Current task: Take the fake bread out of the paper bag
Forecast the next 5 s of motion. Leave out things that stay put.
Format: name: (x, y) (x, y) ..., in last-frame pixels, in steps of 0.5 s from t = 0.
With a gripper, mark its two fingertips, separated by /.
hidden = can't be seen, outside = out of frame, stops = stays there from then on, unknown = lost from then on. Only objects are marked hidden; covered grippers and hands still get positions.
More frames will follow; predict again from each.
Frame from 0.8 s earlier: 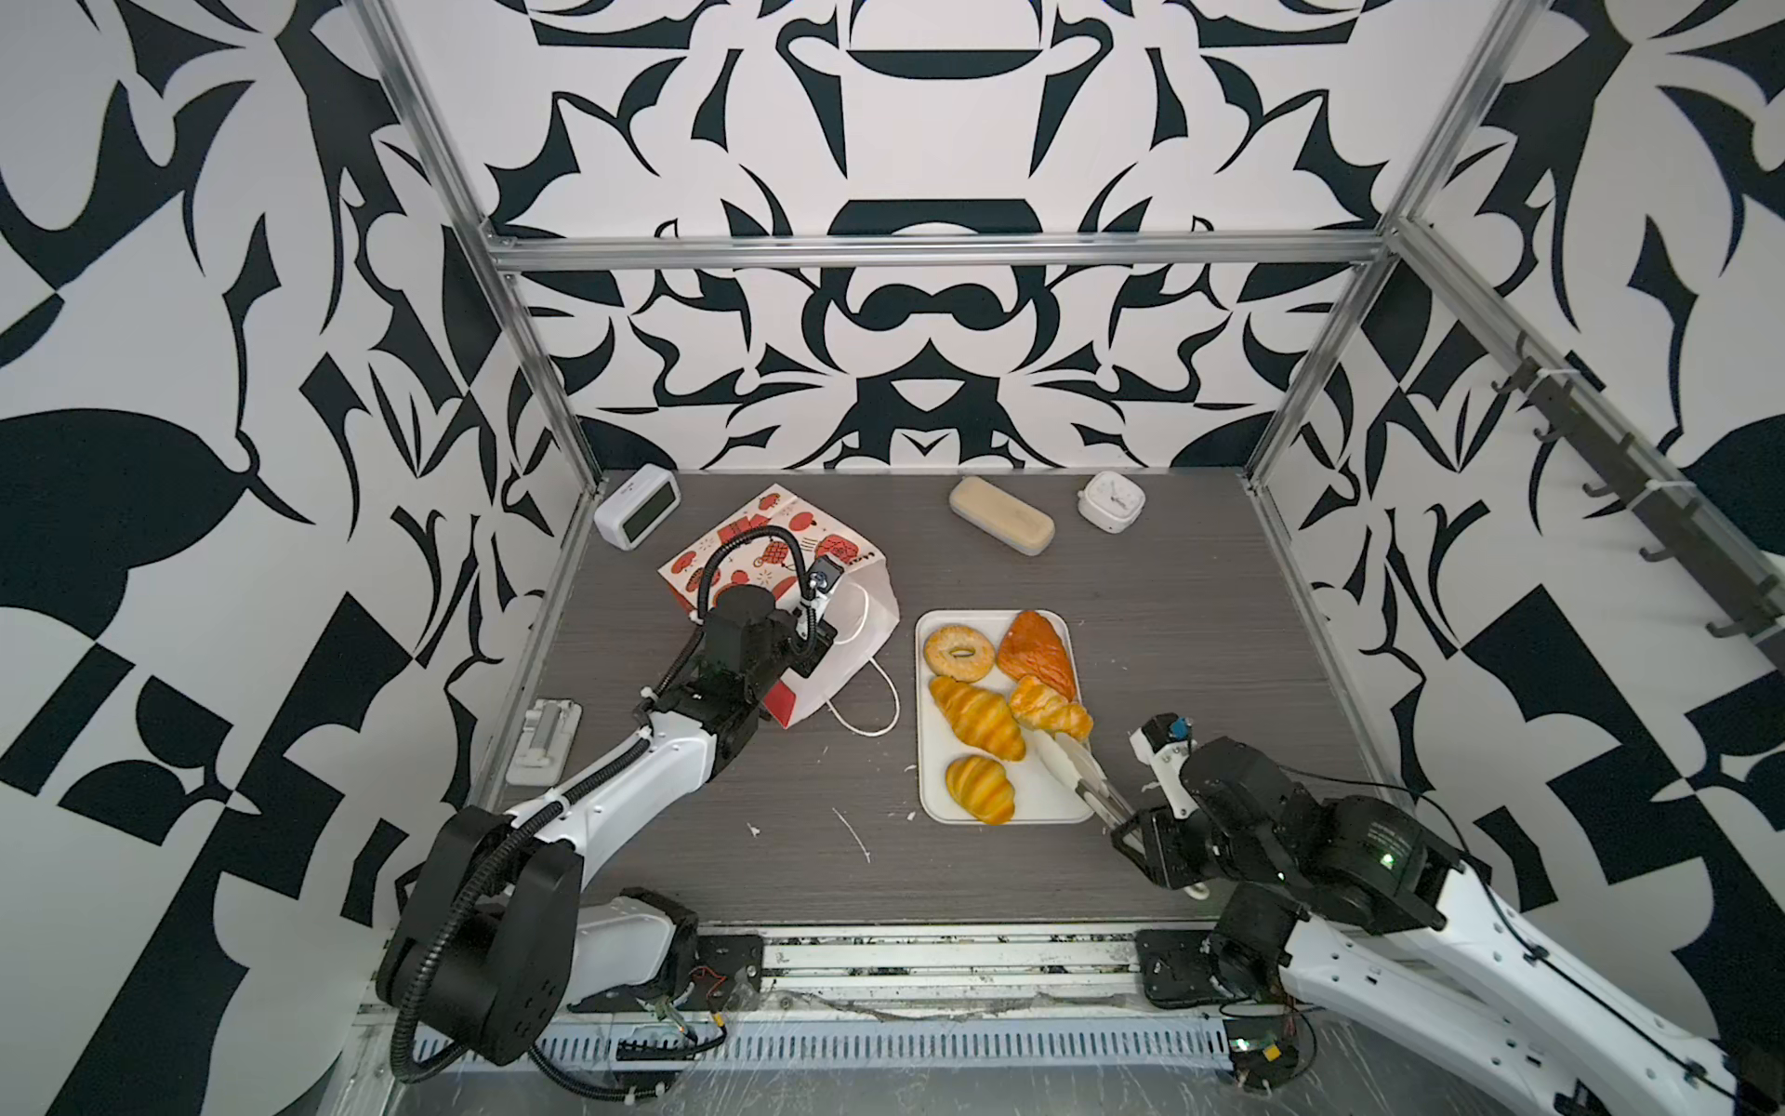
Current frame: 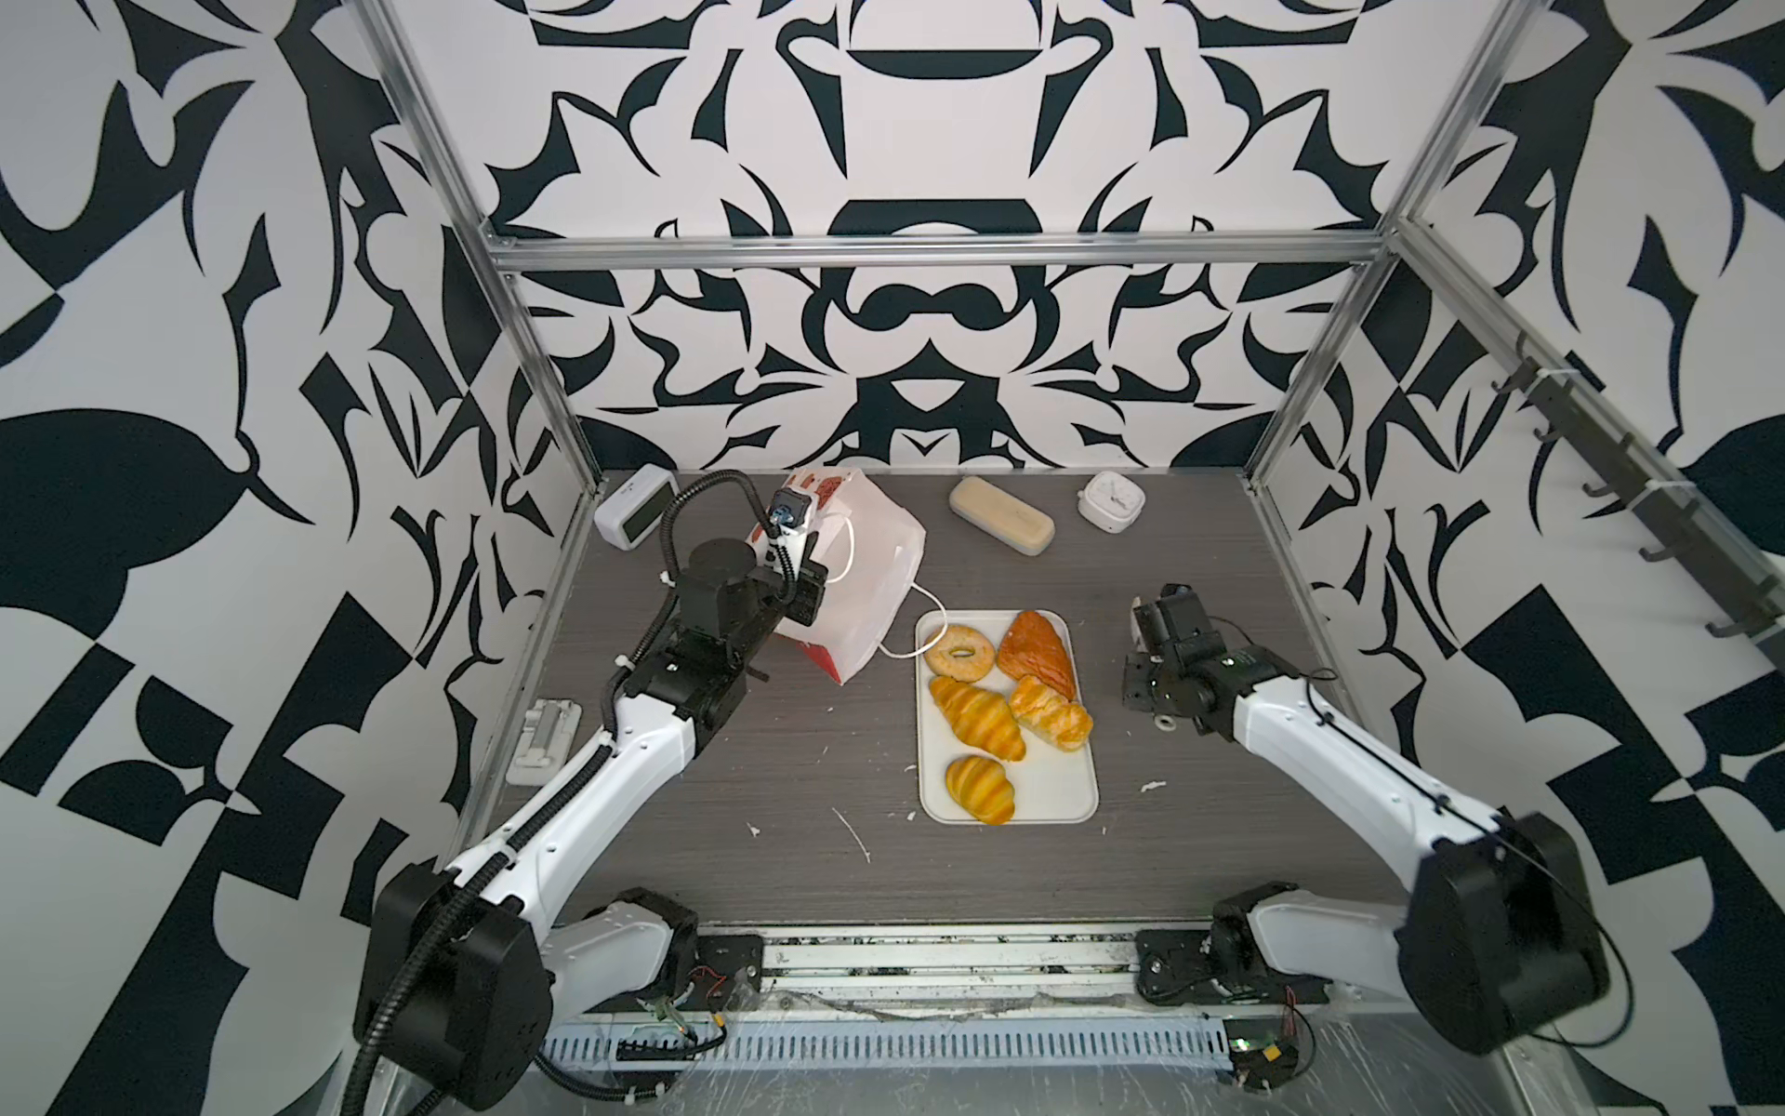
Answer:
robot's left gripper: (812, 534)/(814, 535) (798, 518)/(800, 519) (809, 520)/(811, 519) (830, 531)/(832, 530) (811, 521)/(812, 520) (778, 512)/(815, 495) (724, 499)/(783, 476) (582, 519)/(675, 503) (609, 646)/(687, 624) (635, 662)/(705, 648) (627, 646)/(697, 628)
robot's right gripper: (1140, 683)/(1165, 686) (1122, 683)/(1164, 694) (1142, 651)/(1196, 666) (1135, 660)/(1188, 673) (1131, 661)/(1183, 674) (1126, 663)/(1178, 675) (1126, 662)/(1177, 674) (1136, 663)/(1189, 676) (1167, 643)/(1224, 658) (1144, 635)/(1203, 640) (1130, 648)/(1186, 646)

